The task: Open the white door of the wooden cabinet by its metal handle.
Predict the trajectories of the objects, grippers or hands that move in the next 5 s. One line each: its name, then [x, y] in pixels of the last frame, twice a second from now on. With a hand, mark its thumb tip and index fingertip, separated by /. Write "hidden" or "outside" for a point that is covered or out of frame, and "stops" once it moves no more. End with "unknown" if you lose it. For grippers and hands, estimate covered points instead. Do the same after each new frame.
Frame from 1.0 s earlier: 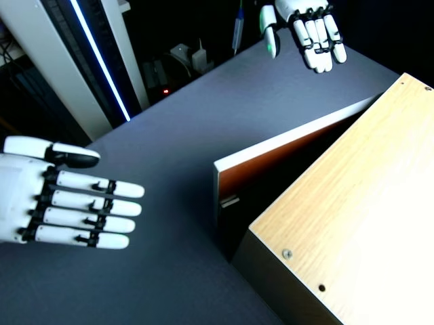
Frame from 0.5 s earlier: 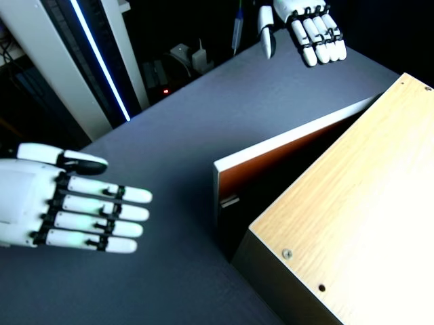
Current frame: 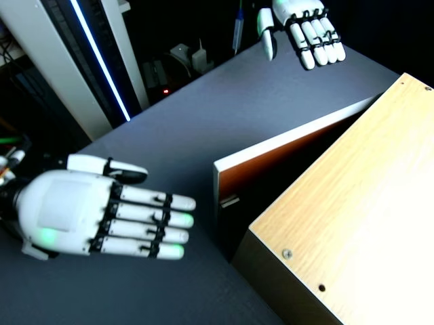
white cabinet door with brown inner face: [289, 167] [289, 167] [287, 163] [280, 147] [279, 138] [280, 131] [281, 123] [287, 112] [294, 105] [304, 98] [308, 96]
left robot hand: [147, 174]/[195, 204] [165, 185]/[214, 218] [177, 165]/[230, 202] [174, 138]/[230, 163] [168, 123]/[224, 138] [165, 116]/[220, 126] [164, 107]/[217, 113] [173, 94]/[225, 95] [190, 80]/[241, 77] [202, 62]/[249, 54] [210, 54]/[254, 45]

